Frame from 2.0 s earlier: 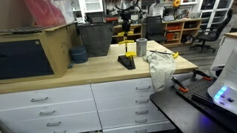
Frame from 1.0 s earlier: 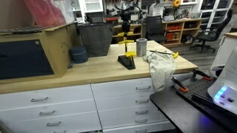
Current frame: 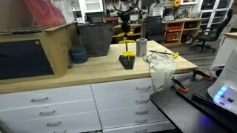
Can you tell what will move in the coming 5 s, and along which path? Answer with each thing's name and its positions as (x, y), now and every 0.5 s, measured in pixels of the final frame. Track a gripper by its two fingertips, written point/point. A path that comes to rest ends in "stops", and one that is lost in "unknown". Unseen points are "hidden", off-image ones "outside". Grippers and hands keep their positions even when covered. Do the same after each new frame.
yellow T-handle hex key: (126, 41) (126, 42) (127, 42) (132, 42) (134, 42) (135, 43) stops
black stand with yellow hex keys: (127, 59) (127, 59) (129, 59) (132, 59) stops
gripper: (126, 37)/(125, 37) (126, 39)/(125, 39) (127, 39)/(126, 38) (132, 39)/(131, 38) (134, 39)/(134, 39) (134, 39)/(134, 38) (134, 39)/(134, 37) (134, 36)/(133, 34) (133, 36)/(133, 36) (135, 36)/(134, 35) (136, 38)/(132, 35)

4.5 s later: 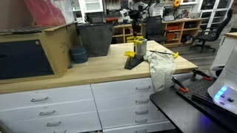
gripper: (135, 36)/(134, 35) (136, 38)/(132, 34) (135, 39)/(132, 37) (132, 38)/(131, 37) (131, 38)/(130, 37) (131, 39)/(131, 38) (133, 38)/(133, 37) (138, 40)/(139, 38) (139, 37)/(140, 33) (131, 25)/(129, 22) (143, 16)/(135, 15)

